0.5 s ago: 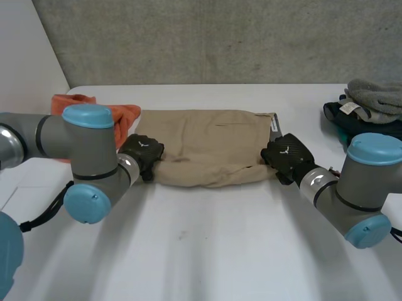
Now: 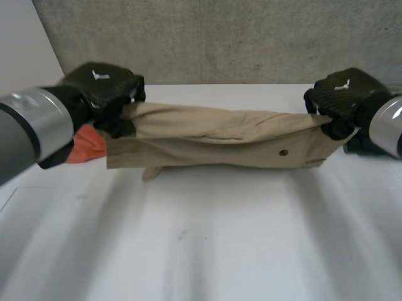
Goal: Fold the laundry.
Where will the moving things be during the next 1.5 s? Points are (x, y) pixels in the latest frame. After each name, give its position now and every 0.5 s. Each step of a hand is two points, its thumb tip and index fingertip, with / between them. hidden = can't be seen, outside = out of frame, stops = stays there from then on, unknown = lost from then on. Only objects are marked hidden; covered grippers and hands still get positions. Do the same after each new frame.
tan shorts: (224, 138) (210, 89) (193, 76) (213, 167)
left black-gloved robot hand: (131, 130)/(139, 100) (124, 27)/(128, 8) (124, 70)/(127, 51) (134, 206)/(150, 185)
right black-gloved robot hand: (324, 128)/(311, 111) (300, 51)/(292, 30) (271, 83)/(264, 63) (292, 194)/(276, 181)

